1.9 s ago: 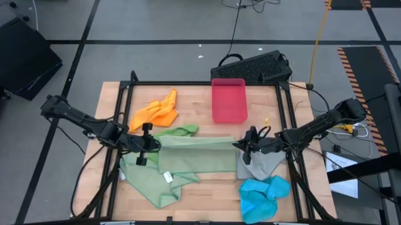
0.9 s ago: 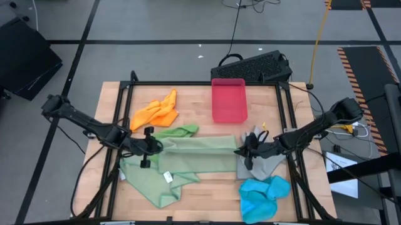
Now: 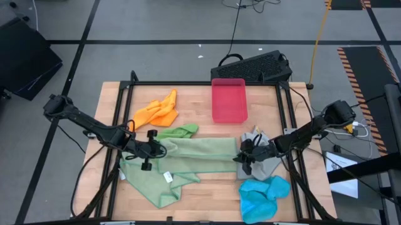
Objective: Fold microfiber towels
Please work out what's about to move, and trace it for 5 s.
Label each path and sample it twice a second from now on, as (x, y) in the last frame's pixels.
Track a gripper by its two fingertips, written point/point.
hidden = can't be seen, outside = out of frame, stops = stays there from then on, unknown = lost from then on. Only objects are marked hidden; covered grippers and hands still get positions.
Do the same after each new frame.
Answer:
robot's left gripper: (164, 153)/(164, 154) (164, 156)/(164, 157) (165, 158)/(164, 164) (166, 160)/(164, 168) (163, 153)/(161, 159) (161, 156)/(160, 162) (159, 162)/(159, 169) (158, 163)/(158, 169) (156, 170)/(156, 171) (153, 175)/(153, 175) (157, 165)/(156, 176)
robot's right gripper: (233, 160)/(233, 159) (234, 164)/(234, 161) (234, 164)/(234, 160) (230, 159)/(230, 155) (227, 151)/(228, 147) (223, 153)/(224, 149) (205, 164)/(206, 159) (204, 160)/(205, 156) (193, 163)/(194, 159) (182, 170)/(183, 165) (184, 171)/(184, 166)

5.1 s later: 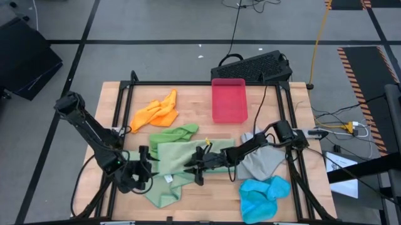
robot's left gripper: (160, 161)/(159, 173) (161, 142)/(163, 150) (162, 140)/(164, 152) (163, 140)/(164, 149) (165, 142)/(166, 149) (163, 146)/(164, 150) (166, 146)/(166, 147) (169, 147)/(169, 147) (168, 155)/(168, 155) (171, 155)/(171, 156) (173, 154)/(173, 156)
robot's right gripper: (184, 171)/(184, 166) (183, 168)/(184, 163) (182, 168)/(183, 164) (185, 175)/(186, 173) (191, 185)/(191, 183) (190, 182)/(191, 180) (185, 167)/(185, 165) (174, 155)/(175, 149) (172, 153)/(172, 146) (174, 155)/(173, 151) (176, 156)/(176, 156)

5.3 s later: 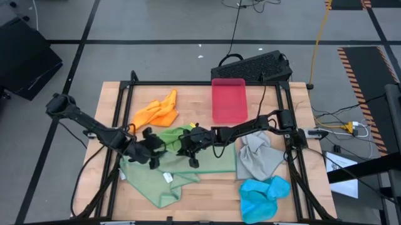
robot's left gripper: (165, 144)/(167, 151) (163, 149)/(165, 157) (162, 151)/(164, 160) (164, 154)/(165, 159) (165, 157)/(165, 157) (166, 158)/(166, 158) (168, 159)/(168, 159) (168, 159)/(168, 159) (170, 156)/(170, 157) (170, 156)/(170, 157) (169, 155)/(170, 162)
robot's right gripper: (176, 154)/(176, 154) (176, 150)/(176, 150) (175, 147)/(175, 146) (174, 147)/(174, 147) (172, 151)/(172, 144) (168, 150)/(167, 141) (168, 153)/(167, 144) (167, 152)/(165, 144) (168, 155)/(166, 150) (167, 152)/(167, 151) (168, 150)/(168, 149)

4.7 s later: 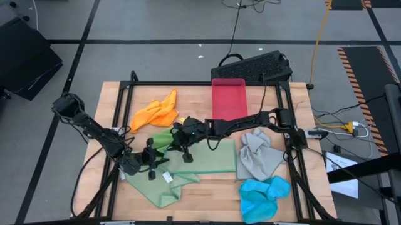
robot's left gripper: (169, 156)/(170, 160) (170, 157)/(170, 163) (169, 162)/(169, 168) (169, 168)/(168, 169) (168, 153)/(169, 159) (165, 150)/(167, 160) (165, 150)/(167, 160) (166, 150)/(169, 160) (168, 149)/(171, 159) (169, 157)/(170, 164) (169, 161)/(169, 162)
robot's right gripper: (168, 150)/(167, 150) (169, 150)/(169, 150) (170, 151)/(170, 150) (172, 155)/(172, 152) (174, 156)/(174, 151) (171, 166)/(171, 161) (172, 171)/(172, 165) (171, 169)/(171, 168) (171, 172)/(171, 171) (172, 175)/(171, 169) (172, 168)/(172, 160)

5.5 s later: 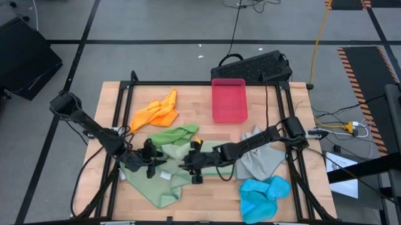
robot's left gripper: (166, 157)/(167, 162) (161, 154)/(160, 160) (161, 136)/(161, 142) (182, 143)/(183, 149) (202, 153)/(204, 164) (211, 162)/(213, 175) (227, 166)/(229, 178) (231, 164)/(232, 175) (230, 165)/(231, 172) (230, 174)/(230, 174) (228, 176)/(228, 176)
robot's right gripper: (183, 169)/(183, 161) (211, 169)/(212, 162) (224, 176)/(225, 169) (227, 175)/(228, 167) (230, 171)/(231, 163) (233, 168)/(234, 160) (239, 165)/(240, 158) (241, 162)/(241, 155) (240, 160)/(240, 153) (239, 161)/(240, 153) (233, 174)/(231, 161)

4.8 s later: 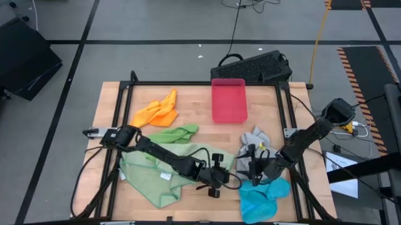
light green microfiber towel: (195, 161) (194, 162) (194, 162) (197, 159) (212, 144) (227, 129) (225, 131) (223, 133) (218, 130) (211, 161) (207, 170)
robot's left gripper: (228, 175)/(228, 176) (228, 174)/(228, 174) (227, 170)/(227, 170) (227, 167)/(227, 168) (225, 159)/(225, 159) (223, 112)/(223, 112) (215, 131)/(215, 131) (214, 118)/(214, 119) (212, 125)/(212, 126) (208, 175)/(208, 175) (208, 197)/(208, 198)
robot's right gripper: (236, 171)/(235, 159) (230, 175)/(229, 162) (224, 171)/(225, 159) (225, 169)/(225, 166) (231, 155)/(231, 155) (239, 112)/(239, 112) (237, 129)/(237, 128) (234, 118)/(234, 118) (232, 133)/(232, 133) (229, 180)/(229, 180) (228, 199)/(228, 199)

